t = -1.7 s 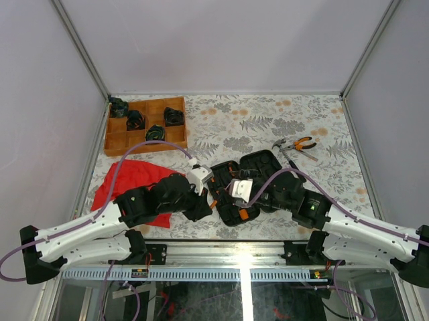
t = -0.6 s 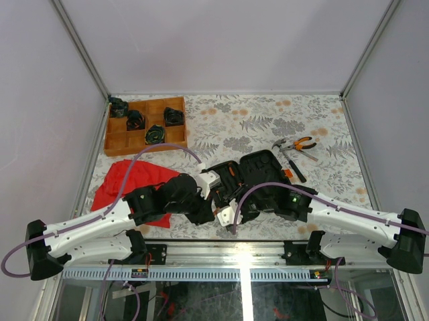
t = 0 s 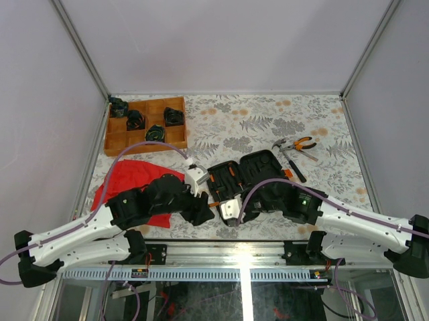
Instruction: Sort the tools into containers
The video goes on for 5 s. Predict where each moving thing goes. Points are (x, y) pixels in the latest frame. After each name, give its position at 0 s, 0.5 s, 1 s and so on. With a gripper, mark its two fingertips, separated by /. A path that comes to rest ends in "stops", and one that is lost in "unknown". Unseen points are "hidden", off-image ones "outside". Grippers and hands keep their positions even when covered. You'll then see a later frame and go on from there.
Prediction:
small orange and black screwdriver: (218, 203) (223, 197) (229, 190) (232, 178) (223, 180) stops
robot's left gripper: (206, 206)/(215, 216) (191, 179)/(206, 185) (181, 168)/(199, 168) (175, 165)/(197, 162) (168, 161)/(190, 159) (163, 160)/(185, 158) (162, 161)/(184, 158) (164, 161)/(186, 159) stops
robot's right gripper: (227, 199)/(227, 199) (234, 187)/(234, 187) (233, 195)/(233, 195) (234, 183)/(234, 183) (225, 184)/(225, 184) (225, 183)/(225, 183) (226, 187)/(226, 187) (223, 185)/(224, 185) (220, 184)/(227, 183) (223, 181)/(227, 180) (224, 182)/(226, 181)

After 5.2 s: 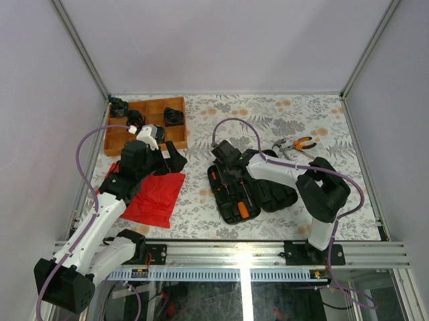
black tool case: (252, 187) (252, 187) (252, 187) (252, 187) (252, 187) (252, 187) (252, 187) (252, 187) (246, 188) (236, 189) (234, 190)
small orange and black screwdriver: (224, 181) (224, 181) (224, 181) (224, 181) (224, 181) (224, 181) (224, 181) (224, 181) (218, 181) (211, 179) (210, 179)
robot's left gripper: (166, 161)/(186, 159) (166, 161)/(186, 159) (166, 161)/(186, 159) (166, 162)/(186, 159) (164, 163)/(184, 158) (166, 166)/(186, 162) (168, 168)/(188, 164) (169, 169)/(189, 165) (170, 169)/(189, 165) (170, 169)/(189, 165) (165, 140)/(184, 134)
robot's right gripper: (224, 181)/(225, 181) (225, 182)/(226, 181) (226, 185)/(226, 184) (224, 183)/(226, 182) (240, 172)/(248, 170) (249, 189)/(258, 188) (240, 190)/(247, 189) (254, 182)/(263, 182) (242, 188)/(250, 188) (231, 183)/(239, 184) (265, 163)/(281, 163)

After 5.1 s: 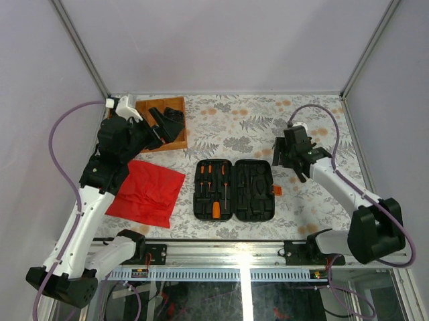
claw hammer with black handle: (290, 160) (290, 160) (290, 160) (285, 161) (277, 162) (277, 162) (282, 157) (268, 162) (260, 166) (254, 170) (250, 167)
robot's left gripper: (164, 131)/(183, 124) (180, 101)/(198, 92) (182, 96)/(198, 85) (182, 98)/(198, 88) (193, 101)/(209, 92) (203, 103)/(219, 95) (208, 106)/(224, 99) (197, 106)/(210, 99) (199, 111)/(213, 105) (205, 130)/(220, 125) (224, 162)/(240, 162)
robot's right gripper: (276, 160)/(291, 162) (280, 150)/(295, 152) (278, 153)/(291, 153) (279, 154)/(285, 153) (274, 154)/(275, 154) (275, 154)/(276, 153) (279, 146)/(281, 146) (264, 152)/(266, 151) (257, 156)/(258, 156) (253, 160)/(254, 161) (246, 159)/(247, 160)

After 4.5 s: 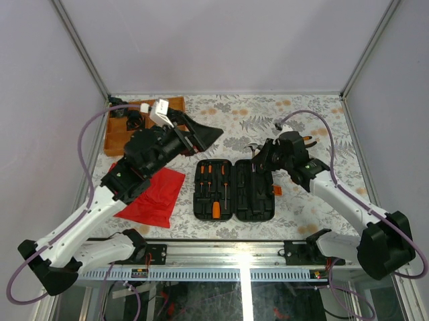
claw hammer with black handle: (253, 170) (250, 167) (246, 163) (244, 162) (242, 163) (241, 164) (235, 163) (229, 165) (230, 184) (230, 195) (232, 199)
robot's left gripper: (206, 134)/(222, 129) (226, 164)/(243, 164) (239, 177)/(252, 179) (246, 181)/(252, 182) (246, 180)/(248, 181) (239, 181)/(242, 182) (229, 175)/(231, 176) (222, 173)/(223, 176) (219, 185)/(220, 188) (220, 189)/(220, 192) (223, 190)/(222, 193)
robot's right gripper: (252, 160)/(253, 160) (245, 159)/(246, 159) (244, 153)/(245, 153) (247, 151)/(247, 152) (247, 151)/(247, 151) (243, 154)/(248, 156) (257, 163)/(265, 163) (276, 162)/(287, 160) (266, 164)/(277, 158) (248, 183)/(254, 176) (237, 201)/(242, 193)

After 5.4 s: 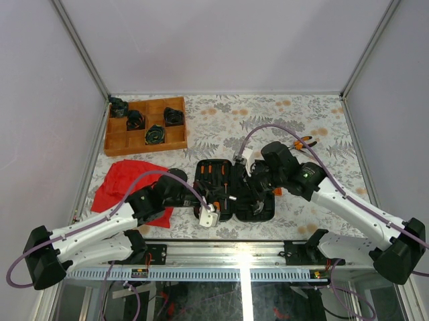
claw hammer with black handle: (234, 199) (242, 192) (258, 182) (261, 181) (261, 182) (261, 182) (262, 183) (262, 183) (260, 182) stops
robot's left gripper: (223, 191)/(223, 194) (225, 176)/(224, 198) (215, 158)/(227, 184) (197, 170)/(218, 171) (189, 178)/(203, 175) (194, 172)/(200, 170) (197, 170)/(197, 170) (199, 181)/(200, 181) (196, 184)/(201, 180) stops
robot's right gripper: (236, 202)/(237, 199) (242, 193)/(242, 193) (259, 185)/(259, 185) (261, 184)/(261, 184) (261, 186)/(261, 186) (262, 186)/(262, 186) (262, 187)/(262, 187) (263, 189)/(263, 189) (262, 186)/(262, 186) (260, 187)/(260, 187) (258, 187)/(259, 187)

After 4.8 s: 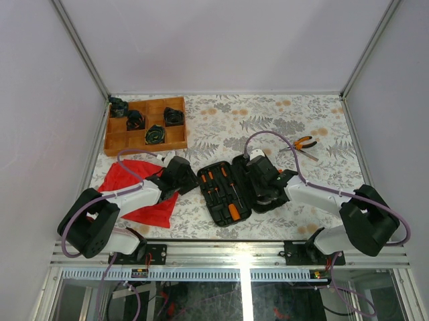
robot's left gripper: (194, 185)/(201, 181) (194, 185)/(201, 181) (194, 185)/(201, 181) (194, 185)/(201, 181) (194, 186)/(202, 182) (194, 186)/(202, 182) (195, 185)/(203, 181) (196, 184)/(203, 181) (197, 184)/(203, 181) (193, 180)/(200, 177) (186, 175)/(198, 169)
robot's right gripper: (259, 186)/(259, 186) (258, 189)/(261, 187) (258, 188)/(263, 186) (258, 182)/(261, 181) (253, 186)/(256, 185) (254, 183)/(255, 182) (256, 185)/(256, 185) (255, 184)/(255, 184) (255, 187)/(255, 187) (255, 180)/(259, 179) (275, 178)/(284, 178)

